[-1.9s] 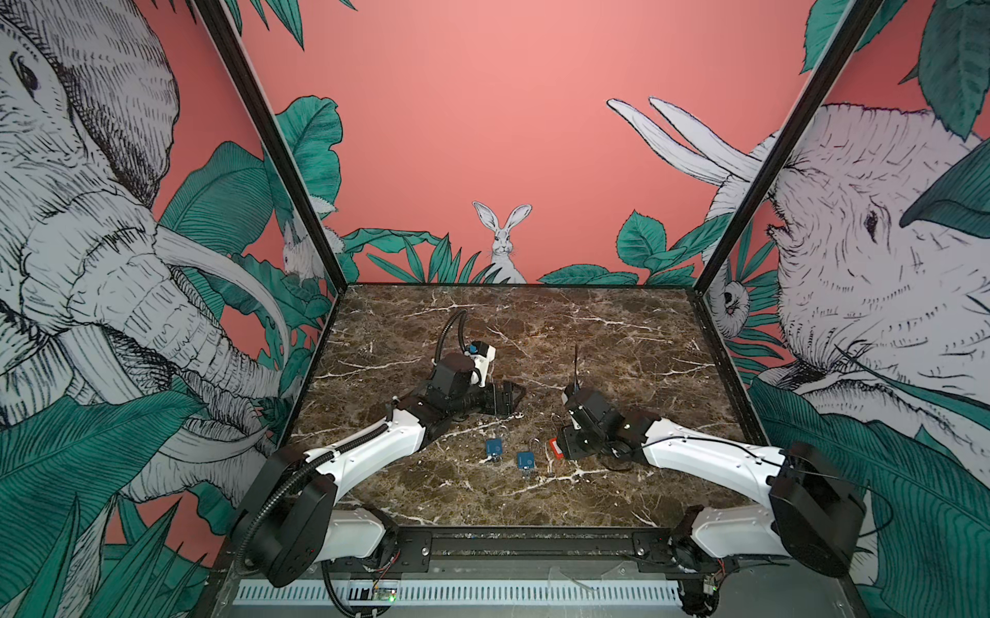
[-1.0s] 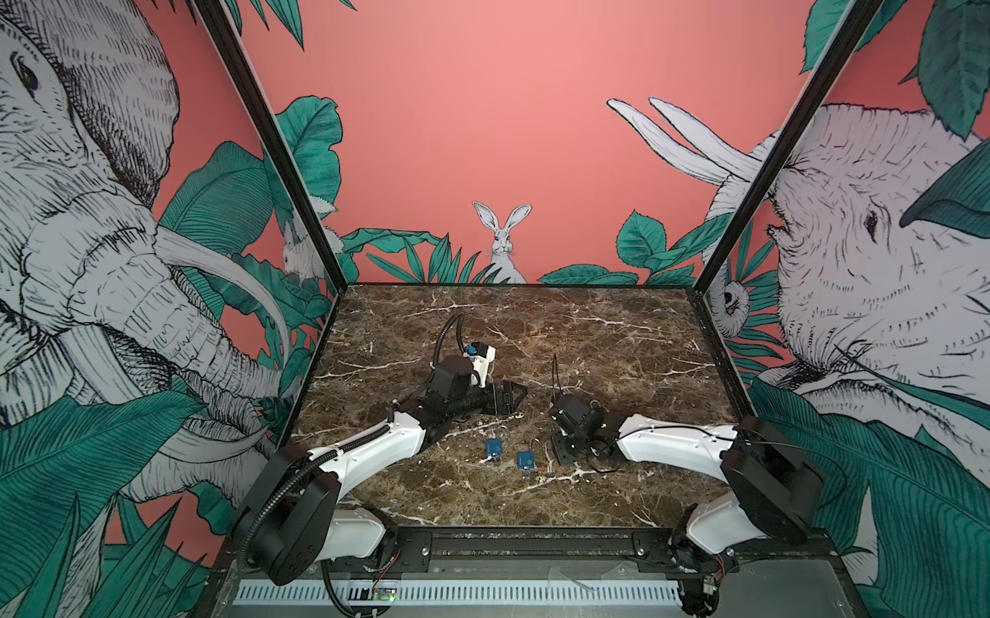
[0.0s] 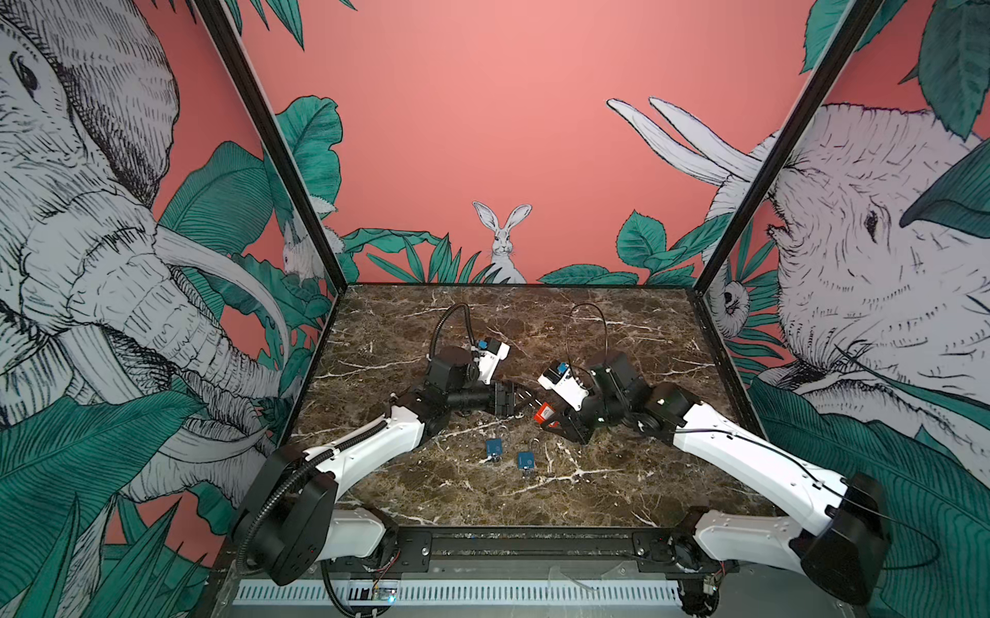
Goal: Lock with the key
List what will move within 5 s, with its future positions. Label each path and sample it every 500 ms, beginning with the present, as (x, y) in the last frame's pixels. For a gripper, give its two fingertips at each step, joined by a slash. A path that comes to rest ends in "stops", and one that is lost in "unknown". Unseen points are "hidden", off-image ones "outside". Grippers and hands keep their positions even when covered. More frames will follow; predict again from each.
red padlock: (541, 413) (540, 418) (543, 416) (546, 413) (545, 412) (541, 407) (538, 399) (542, 384) (547, 366) (548, 359) (548, 358)
left gripper: (534, 394)/(526, 408) (534, 398)/(527, 411) (540, 400)/(536, 412) (548, 406)/(543, 413) (550, 406)/(546, 412) (548, 403)/(543, 409) (546, 396)/(542, 403) (547, 381)/(545, 388) (549, 366)/(548, 372) (549, 359)/(548, 365) (550, 358)/(548, 364)
right gripper: (546, 411)/(544, 425) (546, 416)/(543, 430) (547, 413)/(544, 426) (550, 411)/(546, 424) (550, 409)/(545, 421) (545, 404)/(542, 416) (542, 396)/(542, 409) (559, 375)/(567, 396) (577, 353)/(587, 370) (569, 349)/(574, 357) (559, 353)/(562, 359)

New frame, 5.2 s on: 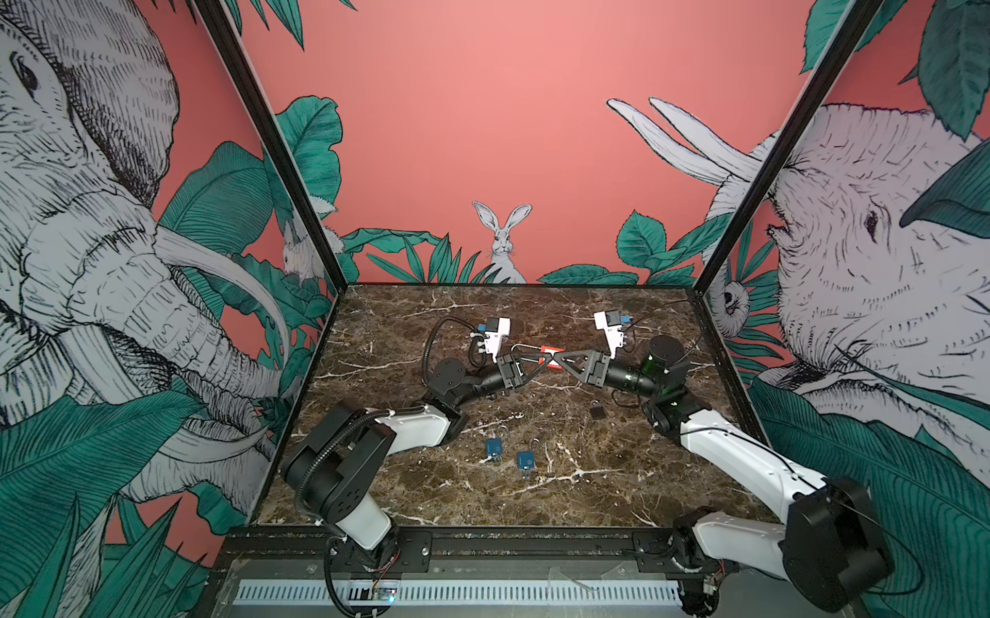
red padlock: (548, 357) (548, 357) (551, 356) (560, 354) (566, 363) stops
right gripper: (554, 355)/(557, 360) (555, 355)/(558, 360) (560, 354)/(563, 360) (568, 353)/(571, 359) stops

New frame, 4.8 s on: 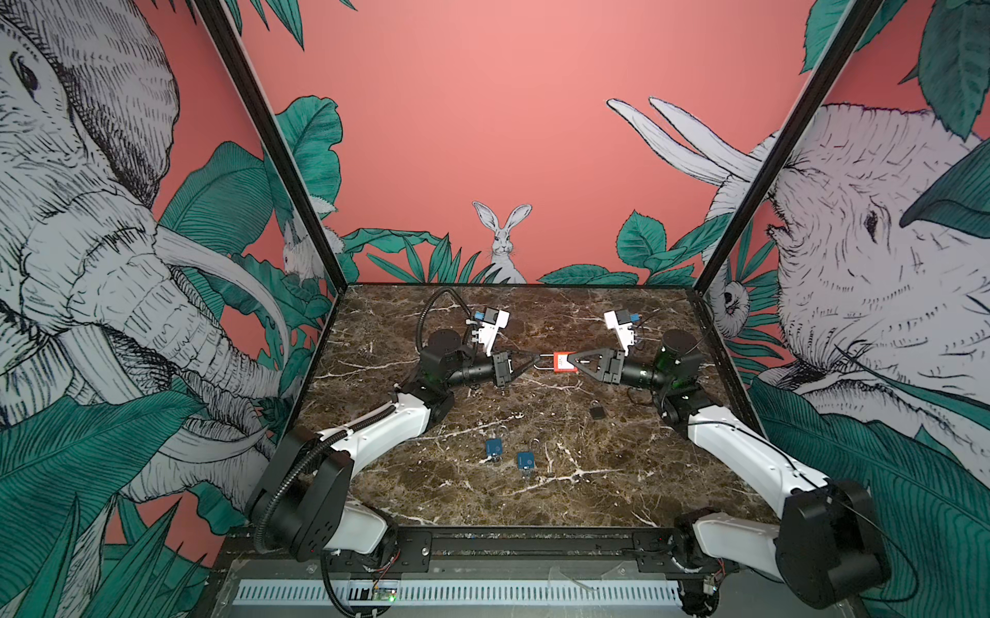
left gripper: (537, 357)/(532, 366) (534, 350)/(528, 362) (542, 349)/(537, 358) (553, 350)/(549, 359) (560, 352)/(557, 359) stops
right gripper: (566, 357)/(569, 362) (574, 357)/(577, 363) (575, 354)/(579, 361) (574, 353)/(577, 359) (573, 351)/(576, 357) (566, 356)/(569, 361) (566, 357)/(569, 362) (569, 355)/(572, 360) (577, 353)/(580, 360) (586, 349)/(589, 362) (589, 351)/(591, 366)

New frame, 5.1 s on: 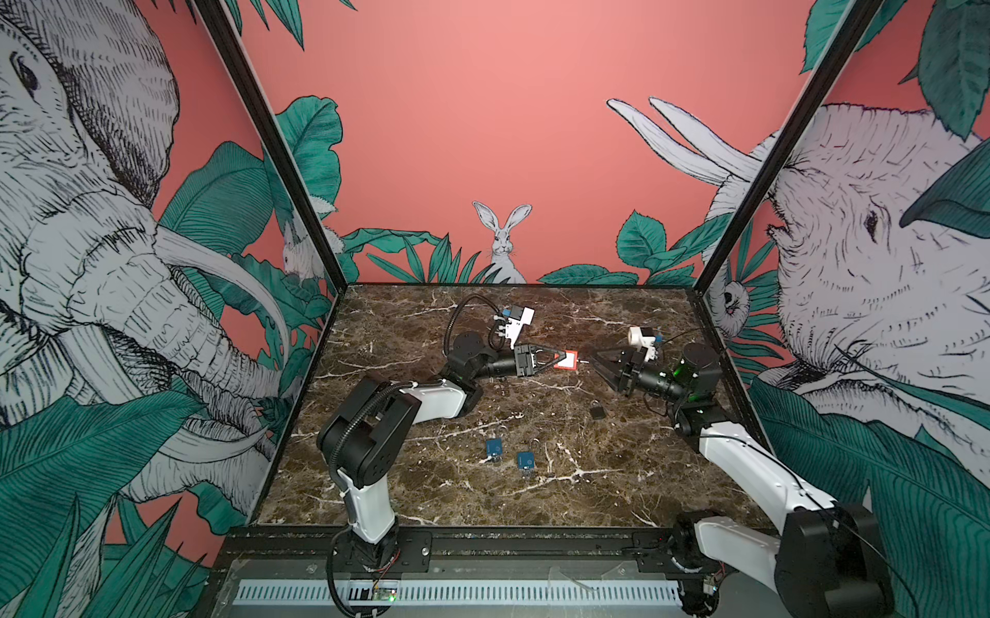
red padlock: (563, 360) (562, 361) (562, 362) (562, 357) (560, 360) (544, 366) (527, 368) (529, 368) (529, 369) (532, 370) (542, 379)
left gripper: (566, 354)/(565, 358) (565, 354)/(564, 359) (565, 354)/(563, 360) (565, 351)/(563, 357) (563, 352)/(562, 358) (548, 362)/(546, 366) (534, 362)/(531, 368) (535, 362)/(532, 368) (535, 363)/(532, 369) (539, 366)/(535, 372) (549, 374)/(544, 380)
right gripper: (589, 352)/(591, 366) (586, 357)/(588, 368) (582, 360)/(585, 369) (579, 355)/(582, 363) (583, 358)/(586, 366) (603, 358)/(608, 366) (592, 402)/(599, 414) (586, 408)/(594, 420) (582, 406)/(590, 420) (583, 406)/(592, 421) (604, 401)/(611, 415)

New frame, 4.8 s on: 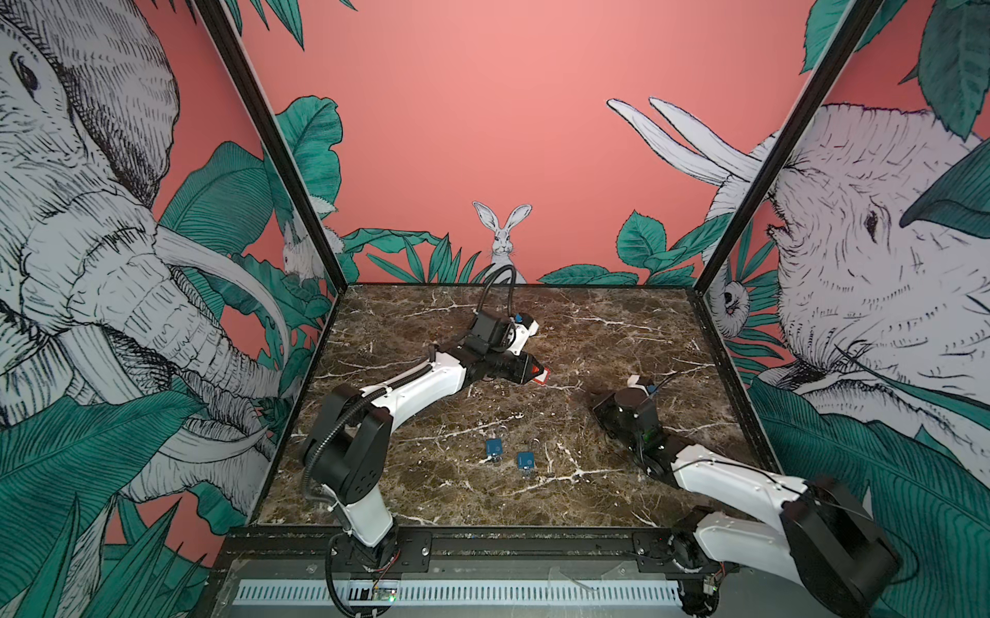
red padlock: (537, 372) (550, 388) (553, 400) (557, 407) (561, 407) (560, 406) (560, 406) (560, 406) hidden (560, 406) hidden
left gripper: (544, 369)/(540, 375) (556, 382)/(550, 387) (559, 394)/(553, 398) (563, 401)/(557, 405) (569, 399)/(561, 404) (571, 390)/(560, 394) (557, 372)/(544, 382) (521, 378)/(510, 400) (498, 389)/(490, 415) stops
right gripper: (592, 405)/(600, 419) (622, 394)/(629, 408) (618, 387)/(627, 404) (610, 384)/(621, 402) (608, 385)/(619, 403) (606, 385)/(617, 403) (589, 394)/(598, 413) (553, 418)/(561, 441) (529, 441)/(537, 461) (516, 451)/(524, 469) (512, 453)/(521, 471)

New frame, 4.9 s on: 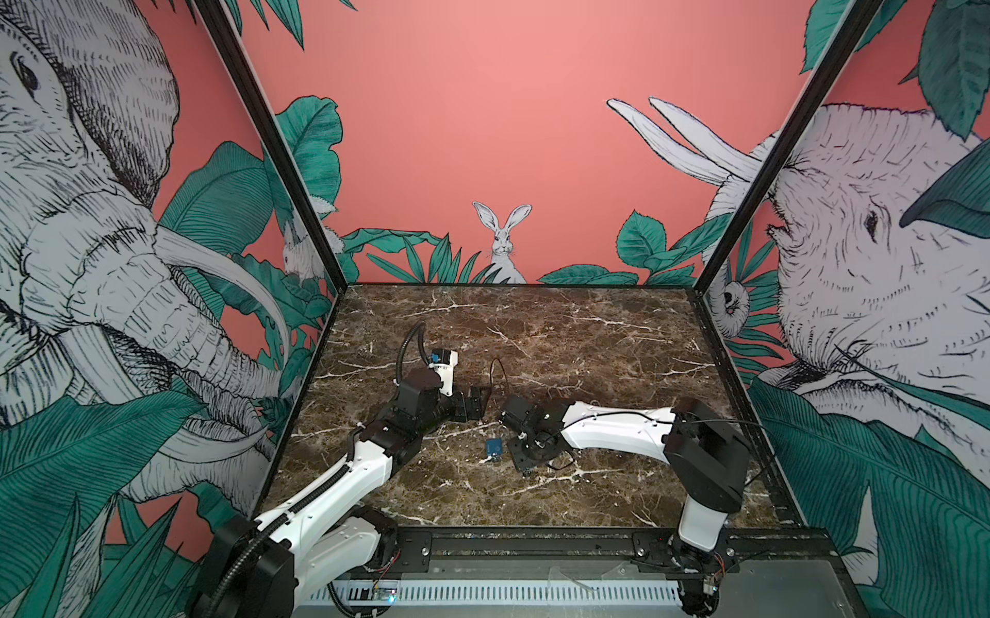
blue padlock: (526, 459) hidden hidden hidden hidden hidden hidden hidden (523, 400) (523, 392) (524, 382)
left gripper: (490, 389)/(483, 416) (493, 389)/(484, 416) (493, 391)/(484, 416) (498, 393)/(489, 416) (514, 394)/(505, 412) (525, 394)/(518, 409) (529, 394)/(523, 407) (531, 391)/(527, 401) (530, 385)/(525, 396) (524, 376)/(520, 388) (520, 368)/(515, 380)
right gripper: (512, 453)/(521, 471) (513, 455)/(522, 472) (518, 456)/(528, 473) (527, 450)/(538, 467) (532, 428)/(546, 446) (525, 420)/(541, 439) (524, 419)/(540, 438) (522, 415)/(539, 433) (523, 402)/(539, 420) (528, 385)/(545, 405) (532, 375)/(552, 397)

